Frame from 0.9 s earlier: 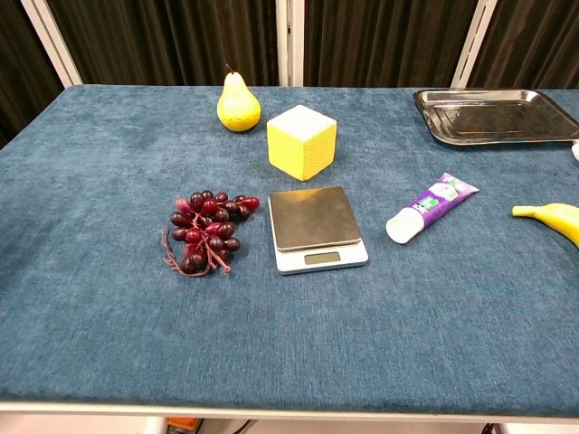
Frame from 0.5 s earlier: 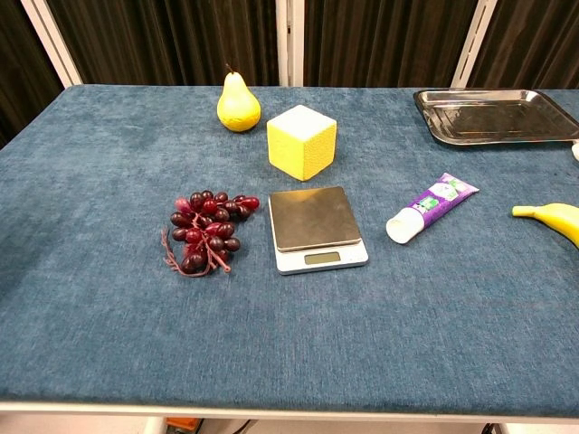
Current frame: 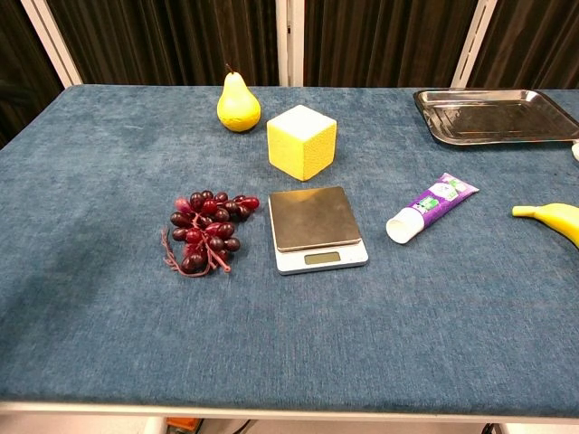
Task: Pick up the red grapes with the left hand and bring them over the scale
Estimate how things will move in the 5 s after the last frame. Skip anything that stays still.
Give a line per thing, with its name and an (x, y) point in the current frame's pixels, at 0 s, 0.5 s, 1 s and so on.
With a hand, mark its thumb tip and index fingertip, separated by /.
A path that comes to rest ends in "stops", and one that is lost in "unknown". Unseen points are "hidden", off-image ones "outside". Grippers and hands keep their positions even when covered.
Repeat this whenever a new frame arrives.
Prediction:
left robot hand: outside (176, 316)/(258, 202) (221, 328)/(295, 228) (246, 301)/(311, 230) (245, 291)/(307, 229) (243, 297)/(306, 236) (251, 300)/(313, 239) (242, 302)/(304, 240) (245, 292)/(305, 225) (188, 252)/(240, 150) (168, 268)/(213, 171)

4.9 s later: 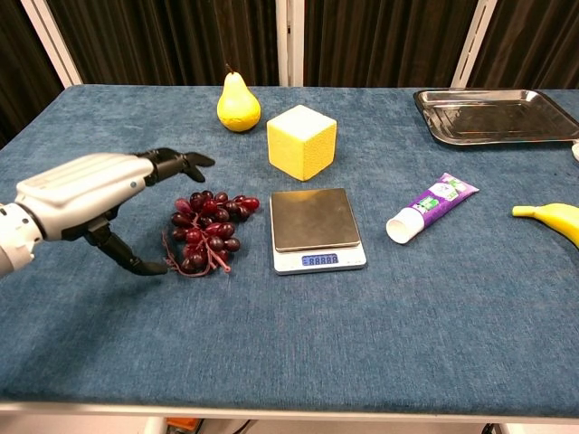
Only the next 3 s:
red grape bunch: (208, 231) (207, 242) (211, 235) (247, 200) (289, 188) (303, 201) (309, 207)
left robot hand: (166, 269)/(214, 163) (179, 267)/(211, 204) (188, 257)/(201, 218) (224, 223)/(227, 190) (268, 208)/(268, 177) (284, 217)/(284, 188) (294, 219)/(321, 132)

